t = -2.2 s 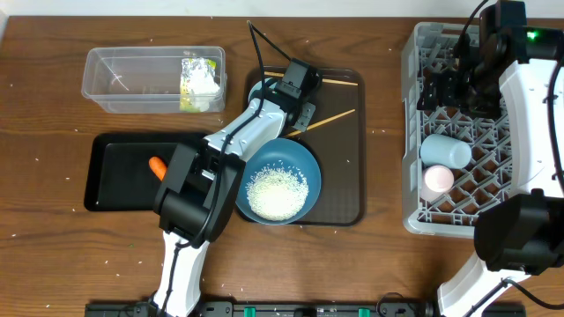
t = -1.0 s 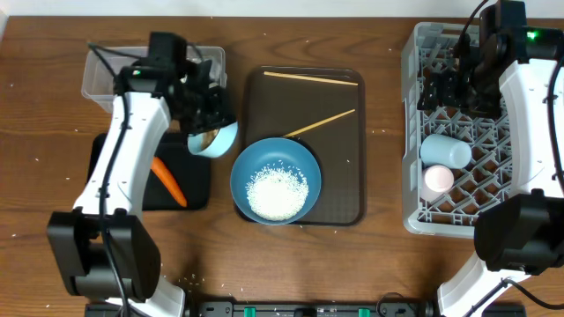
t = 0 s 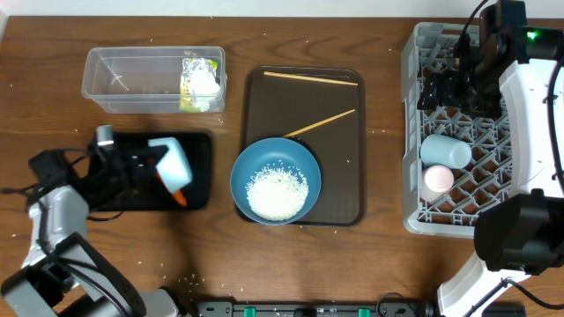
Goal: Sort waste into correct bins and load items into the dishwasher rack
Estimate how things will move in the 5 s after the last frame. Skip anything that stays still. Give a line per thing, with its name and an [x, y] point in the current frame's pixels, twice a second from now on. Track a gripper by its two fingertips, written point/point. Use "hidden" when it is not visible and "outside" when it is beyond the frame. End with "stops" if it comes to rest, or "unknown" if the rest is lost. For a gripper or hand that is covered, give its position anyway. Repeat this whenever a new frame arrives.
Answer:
small light blue bowl: [171, 163] [165, 151] [216, 115] [280, 103] [320, 130] [345, 154] [343, 157] [342, 157] [342, 157] [337, 150] [332, 143]
left gripper: [167, 151]/[165, 147] [162, 143]/[159, 138] [221, 112]/[218, 107] [290, 116]/[286, 110] [336, 151]/[331, 147] [352, 171]/[349, 165] [314, 151]/[292, 138] [295, 146]/[267, 133] [284, 145]/[256, 136] stops
right gripper: [420, 106]/[426, 83] [420, 106]/[426, 83] [420, 106]/[426, 83] [420, 106]/[426, 83] [420, 106]/[426, 83] [420, 106]/[426, 83] [386, 97]/[394, 76] [361, 116]/[367, 98] [345, 139]/[347, 125] [349, 140]/[352, 130] [357, 128]/[361, 118]

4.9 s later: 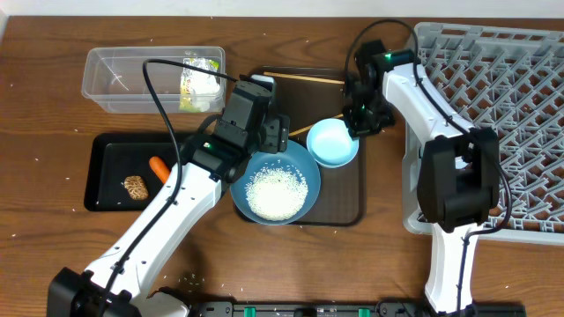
small light blue bowl: [332, 143] [332, 143] [331, 143] [330, 139] [351, 119] [426, 71] hidden hidden [502, 67] [498, 69] [485, 78]
right gripper: [352, 138]/[358, 131] [362, 110]/[365, 94] [351, 124]/[357, 111] [345, 136]/[355, 128] [367, 121]/[374, 117] [451, 78]/[455, 73] [516, 62]/[520, 56] [514, 60]/[518, 55] [512, 58]/[517, 53] [509, 68]/[515, 63] [498, 74]/[503, 68]

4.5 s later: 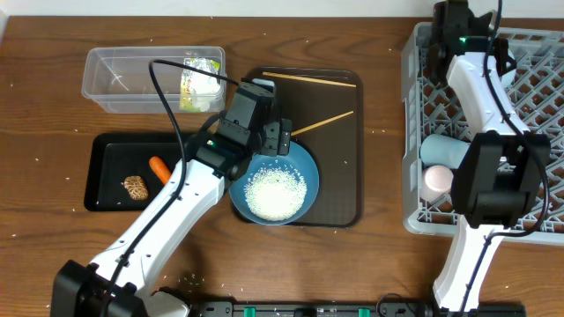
small light blue bowl: [498, 70] [484, 78] [469, 86] [459, 92] hidden [457, 94] stops
large dark blue bowl: [274, 181] [274, 181] [274, 181] [274, 181] [274, 181] [274, 181] [273, 180] [271, 173] [267, 161] [266, 144] [229, 121]
white rice: [275, 193] [275, 193] [275, 193] [275, 193] [275, 193] [275, 193] [273, 191] [271, 184] [268, 173] [270, 156] hidden
left gripper: [284, 148]/[250, 137] [284, 148]/[250, 137] [283, 149]/[250, 138] [282, 159]/[250, 146] [292, 187]/[262, 168] [309, 208]/[284, 186] [311, 214]/[292, 194] [303, 207]/[291, 194] [298, 194]/[293, 188] [299, 180]/[294, 174] [262, 155]/[256, 149]
right gripper: [509, 69]/[515, 63] [497, 74]/[503, 68] [478, 75]/[484, 66] [431, 69]/[435, 53] [374, 74]/[375, 47] [384, 83]/[389, 57] [398, 83]/[405, 58] stops

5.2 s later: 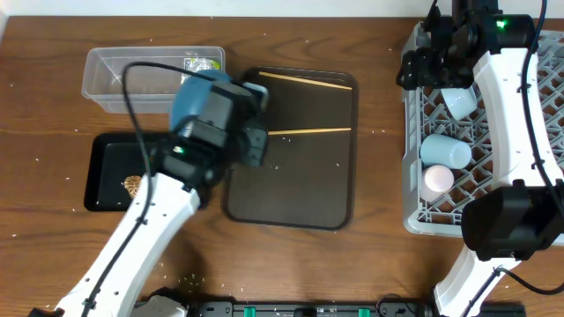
large dark blue bowl: [210, 113] [187, 123] [171, 132] [166, 139] [158, 135] [156, 133] [158, 133] [187, 129] [236, 128] [252, 140] [268, 152]
white rice: hidden hidden [166, 164] [170, 172] stops
left gripper: [242, 146]/[236, 140] [211, 130]/[206, 125] [188, 123]/[185, 118] [179, 130]/[176, 125] [165, 127]/[162, 123] [159, 126]/[157, 121] [160, 126]/[157, 122] [197, 127]/[195, 123] [261, 135]/[256, 128] [281, 149]/[271, 139] [302, 163]/[286, 149]

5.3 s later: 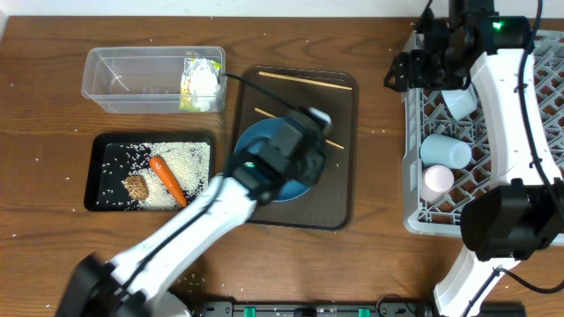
large dark blue bowl: [278, 159] [278, 159] [276, 160] [286, 147] [310, 116] [349, 87] [420, 69] [485, 64] [538, 70] [562, 81] hidden
left gripper: [314, 171]/[294, 155] [268, 151]/[237, 140] [253, 150]/[221, 140] [256, 150]/[221, 139] [261, 149]/[218, 138] stops
right gripper: [387, 86]/[396, 62] [330, 108]/[337, 87] [304, 135]/[311, 122] [316, 135]/[324, 127] [345, 109]/[350, 102] [388, 85]/[393, 79] [454, 76]/[458, 70] [499, 77]/[504, 71] [517, 77]/[523, 70] outside outside

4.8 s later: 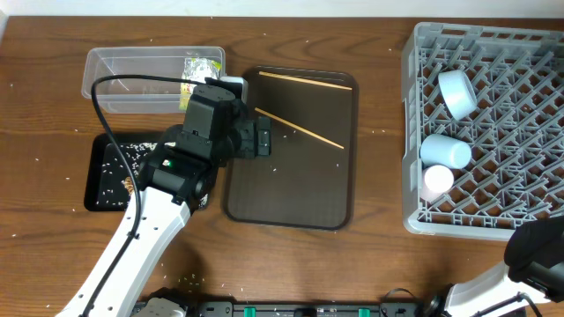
large dark blue bowl: hidden hidden hidden [562, 114] [562, 114] [562, 111] [562, 103] [562, 99] hidden [530, 117] [530, 117]
right gripper: outside outside outside outside outside outside outside outside [529, 42]/[546, 31] [475, 40]/[499, 31] [415, 45]/[437, 35]

